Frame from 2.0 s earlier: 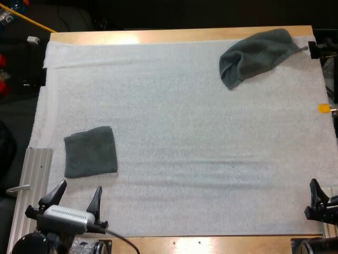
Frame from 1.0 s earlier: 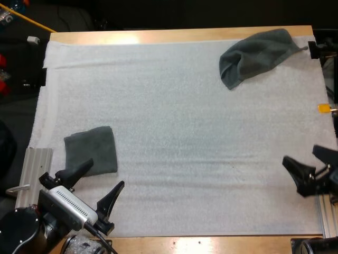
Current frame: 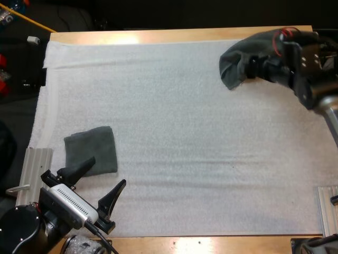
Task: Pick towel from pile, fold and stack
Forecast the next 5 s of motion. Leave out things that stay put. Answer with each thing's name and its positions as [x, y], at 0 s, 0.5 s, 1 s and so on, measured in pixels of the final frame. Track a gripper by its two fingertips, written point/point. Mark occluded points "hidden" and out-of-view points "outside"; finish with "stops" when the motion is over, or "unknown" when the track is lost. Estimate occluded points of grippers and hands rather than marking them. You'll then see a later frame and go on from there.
dark gray towel: [257, 56] [257, 56] [257, 56] [256, 56] [253, 61] [243, 70] [237, 134] [211, 146] [194, 138] [181, 126] [177, 121]
robot's right gripper: [248, 61]/[276, 53] [242, 50]/[269, 43] [240, 63]/[261, 57] [255, 62]/[255, 61] [266, 27]/[266, 27] [262, 38]/[262, 38] [253, 103]/[254, 103] [213, 121]/[213, 121] [183, 115]/[183, 114] [175, 83]/[179, 75] [189, 85]/[201, 63]

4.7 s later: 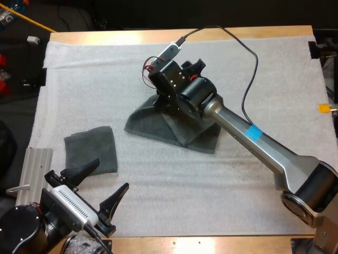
dark gray towel: [177, 121] [177, 121] [177, 121] [177, 121] [177, 121] [177, 121] [177, 121] [177, 121] [177, 121] [188, 133] [201, 147]
robot's left gripper: [99, 165]/[125, 185] [97, 164]/[123, 183] [91, 161]/[119, 178] [90, 161]/[118, 178] [90, 161]/[118, 178] [90, 161]/[118, 178] [90, 161]/[118, 178] [92, 163]/[119, 180] [96, 168]/[123, 186] [96, 168]/[123, 186] [99, 168]/[124, 185]
robot's right gripper: [173, 81]/[185, 60] [193, 89]/[210, 68] [203, 92]/[226, 73] [235, 73]/[262, 61] [239, 95]/[266, 87] [226, 134]/[251, 130] [214, 148]/[235, 149] [208, 148]/[220, 150] [207, 145]/[218, 148] [214, 145]/[214, 146] [237, 160]/[237, 160]

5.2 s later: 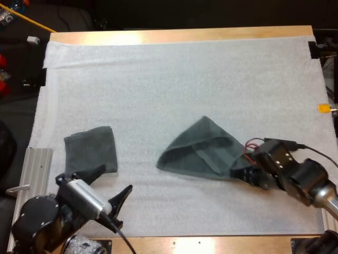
dark gray towel: [206, 153] [209, 155] [210, 156] [210, 156] [210, 156] [210, 156] [210, 156] [211, 167] [210, 179] [209, 190] [201, 175]
robot's left gripper: [106, 171]/[130, 186] [135, 167]/[155, 178] [152, 163]/[171, 168] [158, 164]/[176, 168] [165, 167]/[182, 169] [170, 169]/[185, 169] [177, 168]/[178, 168] [174, 160]/[174, 160] [165, 155]/[165, 155] [158, 162]/[158, 162] [142, 175]/[142, 175]
robot's right gripper: [249, 171]/[250, 171] [254, 173]/[254, 173] [254, 173]/[254, 173] [255, 173]/[255, 173] [255, 173]/[255, 173] [255, 173]/[255, 173] [255, 173]/[255, 173] [267, 162]/[268, 162] [261, 162]/[262, 162] [257, 178]/[258, 178] [261, 177]/[261, 177]

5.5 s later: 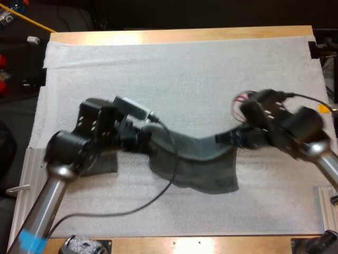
dark gray towel: [194, 160] [193, 146] [192, 138] stops
robot's left gripper: [153, 129]/[153, 129] [164, 108]/[164, 108] [158, 99]/[158, 99] [157, 92]/[157, 92] [149, 84]/[168, 87] [133, 80]/[156, 84] [124, 120]/[146, 126] [122, 133]/[144, 138] [122, 133]/[144, 138] [122, 133]/[144, 138] [126, 134]/[148, 141]
robot's right gripper: [237, 131]/[237, 131] [230, 106]/[230, 106] [228, 97]/[229, 96] [235, 89]/[235, 89] [228, 83]/[253, 77] [239, 89]/[267, 81] [236, 101]/[238, 100] [207, 122]/[207, 122] [195, 121]/[195, 121] [196, 126]/[196, 126] [199, 119]/[199, 118]

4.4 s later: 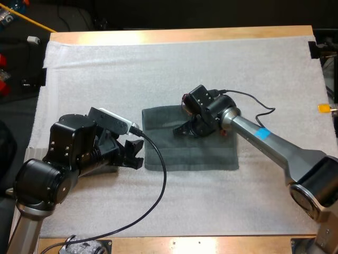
dark gray towel: [190, 138] [190, 137] [191, 135] [192, 131] stops
robot's left gripper: [122, 133]/[144, 138] [126, 134]/[147, 140] [126, 137]/[148, 143] [125, 140]/[147, 146] stops
robot's right gripper: [196, 127]/[196, 127] [198, 122]/[198, 122] [197, 92]/[197, 92] [189, 52]/[189, 52] [193, 66]/[194, 66] [171, 107]/[171, 107] [171, 107]/[171, 107] [163, 100]/[163, 100] [151, 63]/[151, 63] [170, 84]/[170, 84] [154, 86]/[154, 86]

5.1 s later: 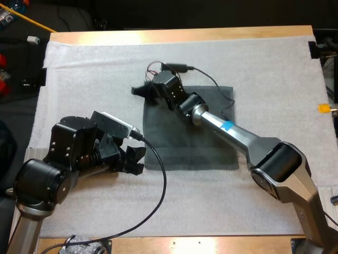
dark gray towel: [191, 129] [191, 128] [191, 128] [191, 128] [191, 128] [191, 128] [191, 128] [191, 128] [191, 128] [191, 128] [196, 134]
robot's left gripper: [125, 140]/[147, 146] [125, 140]/[147, 146] [118, 144]/[140, 152] [107, 155]/[129, 164] [107, 156]/[128, 164] [106, 157]/[128, 165] [106, 162]/[128, 170] [106, 162]/[128, 170] [106, 162]/[128, 170] [106, 162]/[128, 170] [128, 160]/[147, 167]
robot's right gripper: [148, 77]/[148, 77] [154, 59]/[154, 59] [204, 76]/[204, 76] [247, 91]/[247, 91] [283, 118]/[283, 118] [276, 155]/[276, 155] [251, 170]/[264, 171] [241, 164]/[251, 167] [227, 161]/[236, 165] [230, 158]/[231, 158] [239, 164]/[240, 164]

